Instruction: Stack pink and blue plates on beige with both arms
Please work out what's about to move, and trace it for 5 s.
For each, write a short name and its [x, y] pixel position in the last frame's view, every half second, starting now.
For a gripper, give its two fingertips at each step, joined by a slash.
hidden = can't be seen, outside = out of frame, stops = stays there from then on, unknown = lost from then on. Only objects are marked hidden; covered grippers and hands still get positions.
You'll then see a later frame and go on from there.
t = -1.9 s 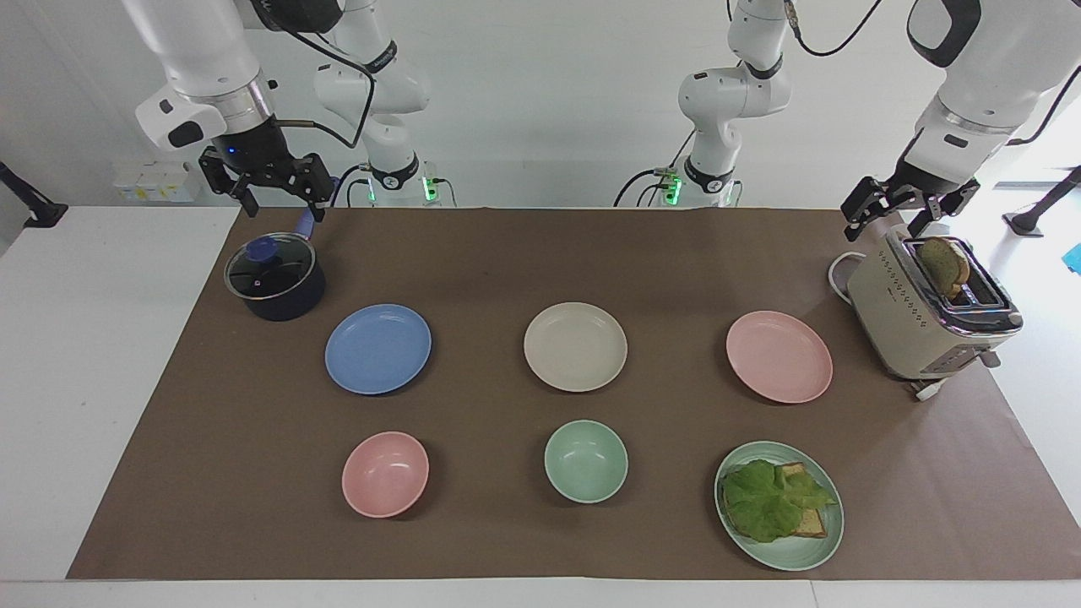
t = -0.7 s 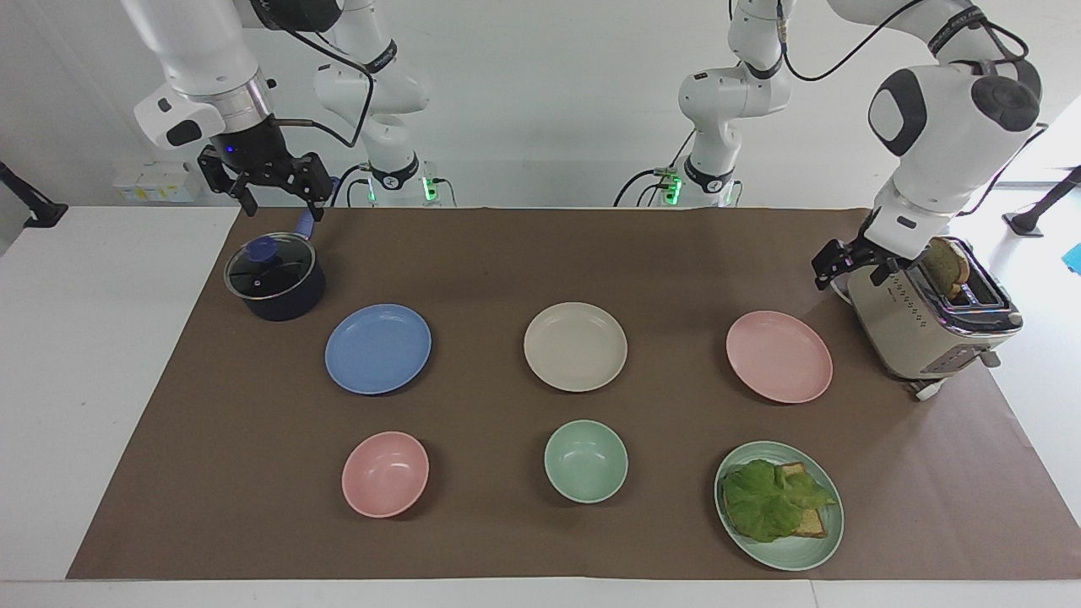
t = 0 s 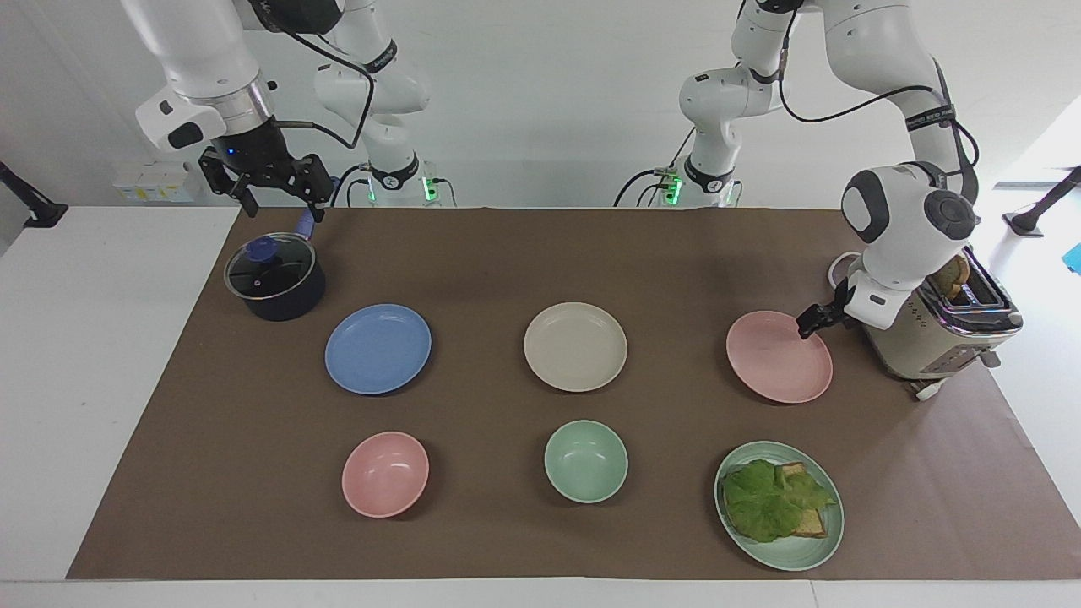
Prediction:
pink plate: [779, 356] [778, 356] [771, 348] [757, 327] [669, 314] [594, 322] [578, 345] stops
robot's left gripper: [805, 335]/[846, 325] [794, 341]/[823, 328] [809, 331]/[812, 330] [804, 304]/[805, 303] [714, 295]/[716, 295] [635, 303]/[637, 303] [622, 328]/[624, 327] [614, 330]/[635, 324] [628, 332]/[665, 322] [735, 322]/[777, 311] [828, 284]/[881, 278]
robot's right gripper: [256, 212]/[318, 217] [256, 212]/[318, 217] [256, 212]/[318, 217] [256, 212]/[318, 217] [254, 212]/[315, 218] [253, 212]/[315, 217] [253, 210]/[315, 215] [253, 210]/[315, 216] [253, 210]/[315, 216] [248, 220]/[310, 224] [263, 261]/[320, 264]

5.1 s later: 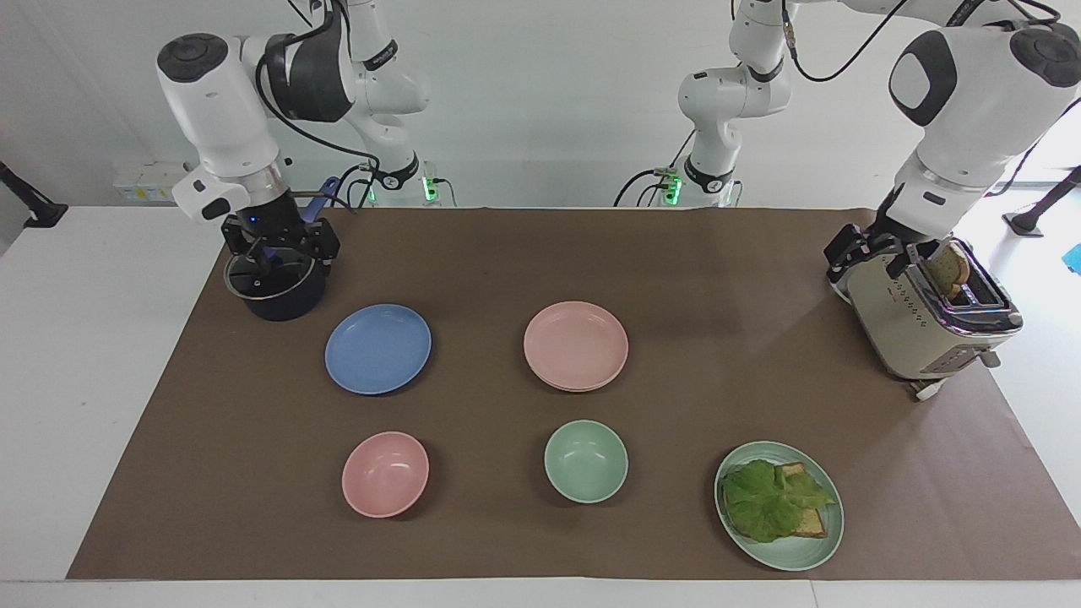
blue plate: [378, 348] [378, 348] [378, 348] [380, 348] [391, 347] [400, 342] [443, 339] [511, 340] [556, 344] [574, 343] [576, 341]
robot's left gripper: [835, 278]/[890, 273] [853, 228]/[915, 227] [851, 225]/[913, 224] [861, 225]/[922, 223] stops
robot's right gripper: [268, 269]/[324, 271] [299, 318]/[346, 319] [313, 345]/[357, 344] [324, 355]/[358, 350] [342, 356]/[350, 355] [345, 352]/[347, 352] [386, 341]/[388, 341] [458, 344]/[460, 343] [512, 346]/[513, 345] [525, 344]/[527, 343] [524, 339]/[526, 339]

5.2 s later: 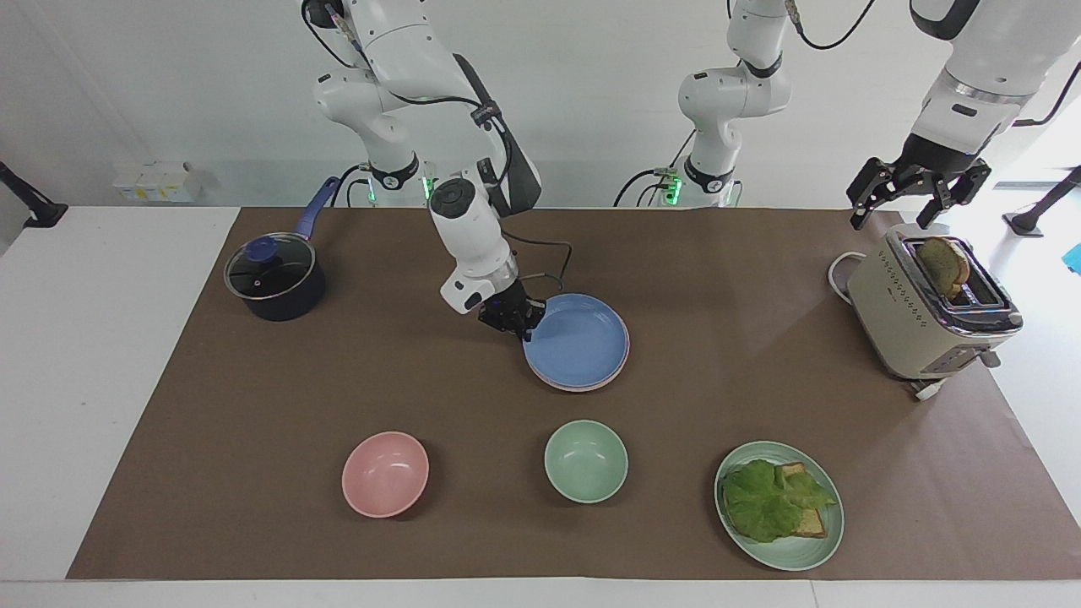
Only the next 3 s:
robot's right gripper: [523, 339]/[528, 339] [504, 338]/[539, 336] [382, 316]/[430, 320] [280, 268]/[330, 276] [235, 209]/[293, 219] [233, 213]/[293, 221] [246, 212]/[307, 220]

